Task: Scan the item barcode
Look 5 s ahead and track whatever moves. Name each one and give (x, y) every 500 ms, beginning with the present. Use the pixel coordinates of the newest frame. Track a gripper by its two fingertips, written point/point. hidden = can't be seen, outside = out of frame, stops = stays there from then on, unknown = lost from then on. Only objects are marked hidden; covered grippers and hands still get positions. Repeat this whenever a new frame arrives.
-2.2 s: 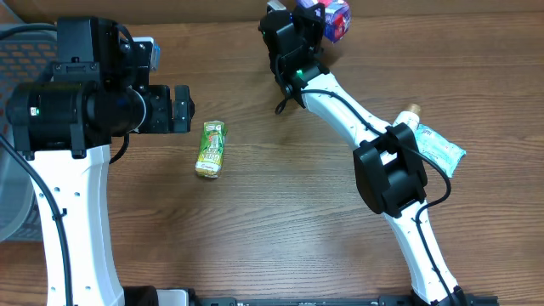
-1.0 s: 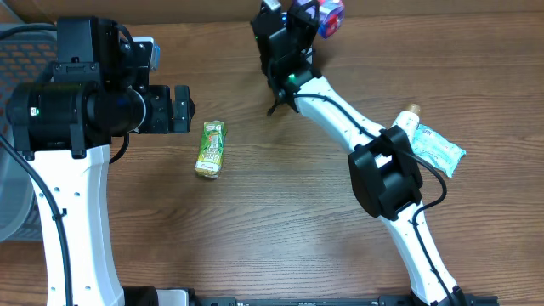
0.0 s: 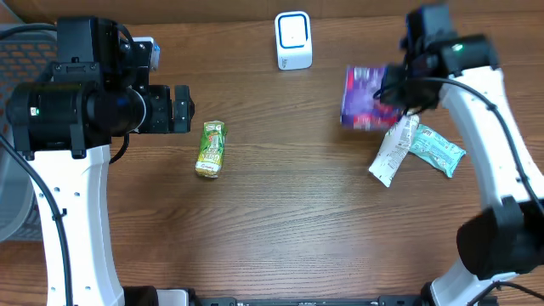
purple packet: (371, 99) (410, 116) stops
green snack pouch: (211, 149) (211, 149) (211, 149) (211, 149) (211, 149) (211, 149) (214, 149) (236, 149) (238, 150) (240, 150) (253, 147)
white tube with gold cap: (395, 145) (414, 145) stops
teal packet: (436, 150) (448, 155) stops
robot's right gripper: (391, 103)/(391, 103) (431, 129)/(436, 133) (438, 110)/(467, 131) (372, 79)/(404, 94) (234, 113)/(262, 114) (210, 147)/(231, 146) (225, 152)/(226, 152) (263, 152)/(266, 153) (236, 137)/(264, 137) (223, 147)/(247, 141) (256, 139)/(259, 139)

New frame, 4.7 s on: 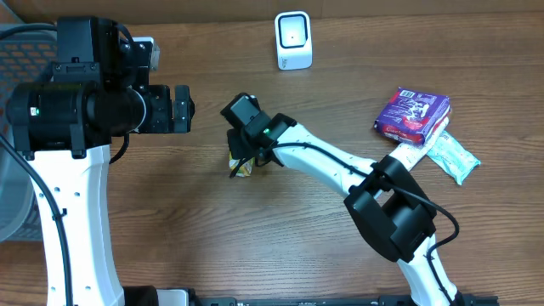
green snack pouch: (241, 150) (260, 146) (261, 155) (265, 149) (272, 150) (272, 159) (269, 162) (269, 162) (275, 159) (279, 155) (279, 151)
robot's right gripper: (236, 144)/(250, 141) (266, 139)/(266, 139) (263, 153)/(263, 153) (265, 144)/(265, 144) (275, 143)/(275, 143) (271, 153)/(290, 156) (247, 172)/(277, 161) (259, 181)/(281, 166) (272, 169)/(285, 159) (279, 175)/(294, 162) (287, 168)/(289, 166)

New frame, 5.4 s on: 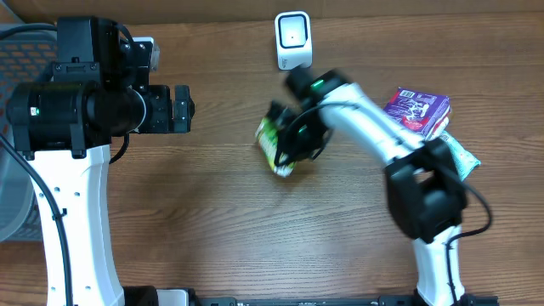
green snack pouch: (275, 146) (329, 93) (338, 82) (346, 37) (353, 26) (324, 22) (294, 17) hidden hidden hidden (367, 94)
robot's right gripper: (279, 162)/(280, 162) (329, 104)/(329, 105) (334, 97)/(334, 99) (339, 50)/(339, 51) (348, 43)/(348, 43) (296, 85)/(298, 84) (297, 54)/(299, 53) (307, 63)/(309, 61) (308, 55)/(310, 54) (314, 76)/(316, 75) (372, 77)/(374, 77)

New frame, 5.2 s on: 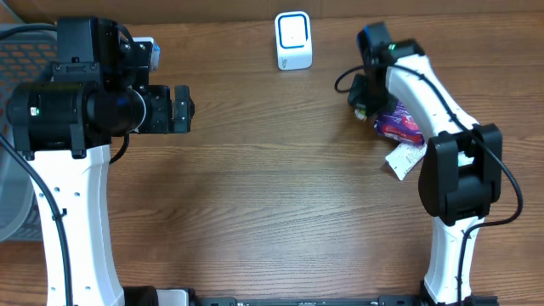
green snack pouch: (367, 94) (375, 108) stops
robot's left gripper: (137, 103)/(190, 103) (137, 103)/(190, 103) (137, 103)/(190, 103) (137, 103)/(190, 103) (137, 103)/(190, 103) (137, 103)/(190, 103) (137, 103)/(190, 103) (137, 103)/(190, 103) (133, 99)/(188, 99) (125, 90)/(187, 101) (155, 161)/(206, 170)
robot's right gripper: (363, 109)/(366, 110) (372, 113)/(387, 118) (414, 101)/(467, 115) (456, 146)/(516, 162) (454, 135)/(511, 139) (408, 168)/(454, 162) (403, 174)/(447, 170) stops

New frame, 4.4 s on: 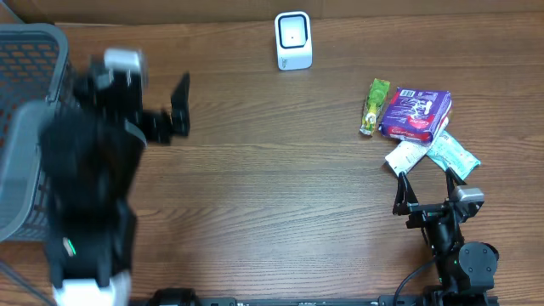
robot's left gripper: (120, 64)/(183, 75) (151, 156)/(203, 165) (167, 173)/(213, 184) stops

